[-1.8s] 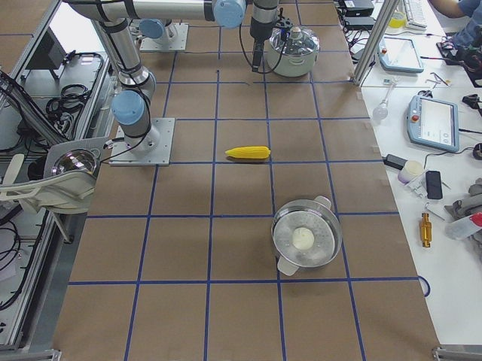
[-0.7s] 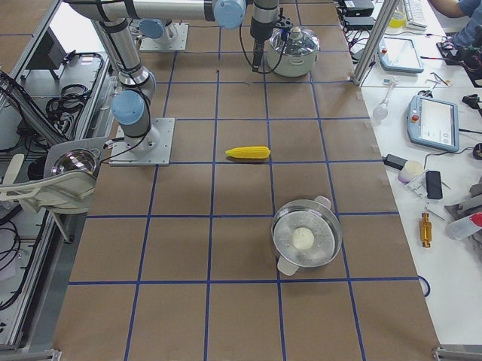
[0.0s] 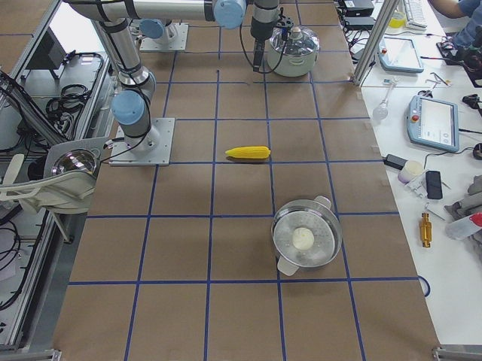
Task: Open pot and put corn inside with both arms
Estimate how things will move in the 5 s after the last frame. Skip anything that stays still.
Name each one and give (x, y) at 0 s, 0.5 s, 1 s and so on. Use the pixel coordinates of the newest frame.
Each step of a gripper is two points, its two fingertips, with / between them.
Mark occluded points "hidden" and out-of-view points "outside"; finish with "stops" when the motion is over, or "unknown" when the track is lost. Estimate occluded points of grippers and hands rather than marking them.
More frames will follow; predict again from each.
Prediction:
left gripper: (256, 72)/(257, 66) (256, 72)/(257, 66) (256, 72)/(257, 66) (257, 72)/(257, 66) (257, 72)/(258, 66) (257, 75)/(258, 69) (260, 88)/(261, 81) (263, 101)/(264, 93) (265, 122)/(266, 114) (264, 141)/(264, 132) (253, 153)/(254, 144)

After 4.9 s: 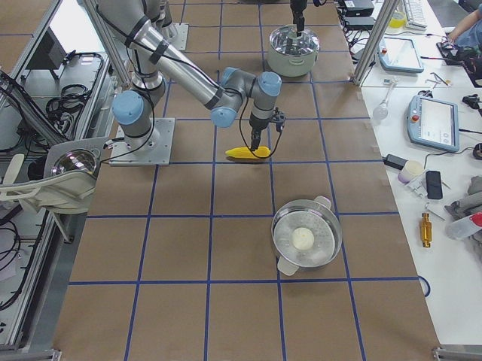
yellow corn cob: (249, 153) (249, 153) (250, 152) (259, 138) (276, 107) (289, 73) (295, 47) (301, 32) (307, 28) (308, 26) (308, 23)
glass pot lid: (294, 40) (294, 40) (295, 34) (295, 29) hidden hidden hidden hidden (272, 18) (270, 20) (268, 22)
left gripper: (253, 152)/(254, 143) (253, 157)/(253, 148) (255, 158)/(256, 150) (265, 143)/(266, 135) (281, 112)/(281, 105) (293, 78)/(293, 71) (300, 51)/(298, 44) (306, 37)/(303, 30) (311, 32)/(309, 26) (312, 30)/(309, 24) (312, 27)/(309, 21)
right gripper: (299, 35)/(295, 26) (298, 36)/(295, 30) (298, 31)/(296, 25) (298, 26)/(296, 20) outside outside outside outside (274, 14)/(272, 9) (272, 16)/(270, 11) (270, 19)/(268, 13)

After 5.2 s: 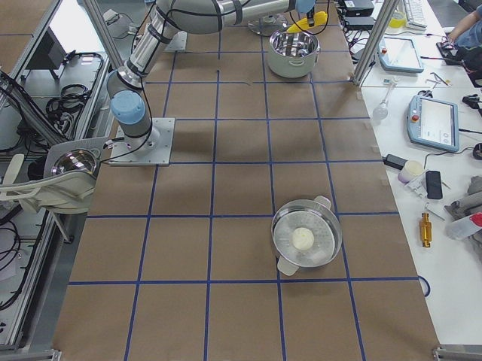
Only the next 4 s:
yellow corn cob: (308, 23) (303, 28) (298, 34) (297, 42) (295, 50) (294, 54) stops
left gripper: (312, 26)/(309, 20) (307, 32)/(304, 25) (302, 35)/(300, 28) (298, 33)/(296, 26) (293, 32)/(292, 25) (289, 28)/(289, 21) (283, 30)/(283, 24) (274, 45)/(274, 39) (264, 61)/(264, 54)

